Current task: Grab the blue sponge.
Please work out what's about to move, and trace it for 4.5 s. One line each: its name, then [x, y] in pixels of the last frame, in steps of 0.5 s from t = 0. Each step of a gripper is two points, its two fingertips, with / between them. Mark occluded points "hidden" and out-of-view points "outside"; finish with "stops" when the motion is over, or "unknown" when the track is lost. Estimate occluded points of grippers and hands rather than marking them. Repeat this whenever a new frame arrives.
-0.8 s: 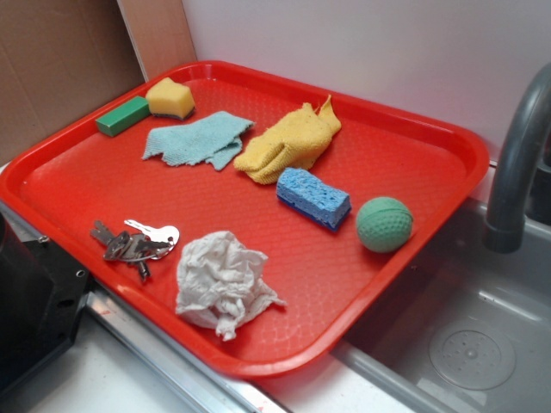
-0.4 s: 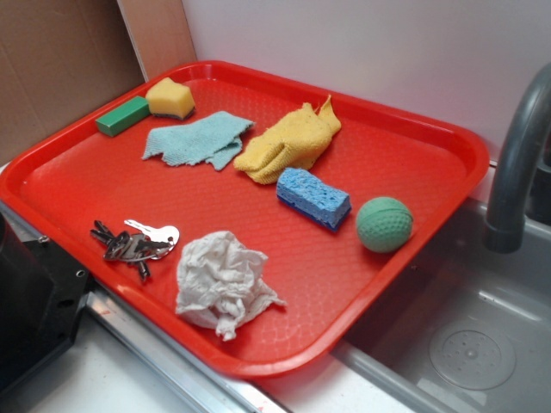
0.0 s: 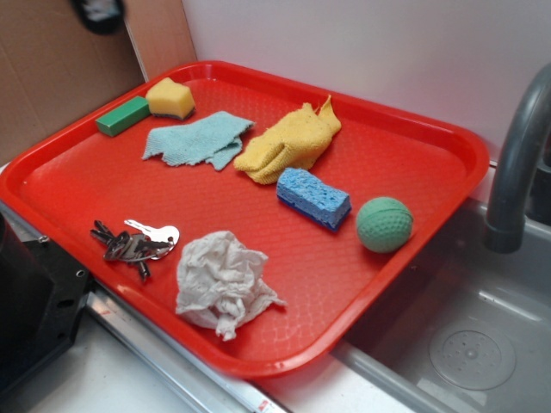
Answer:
blue sponge: [313, 199] [313, 199] [313, 199] [313, 199] [313, 199] [313, 199] [313, 199] [323, 194] [270, 161] [115, 93]
robot's right gripper: [101, 38]/[122, 75] [240, 157]/[218, 211] [251, 238]/[195, 290] [208, 214]/[159, 273] [207, 214]/[159, 273] [246, 173]/[210, 223] [287, 186]/[245, 233] [309, 213]/[271, 254] [300, 218]/[281, 242] [101, 126]/[93, 152]

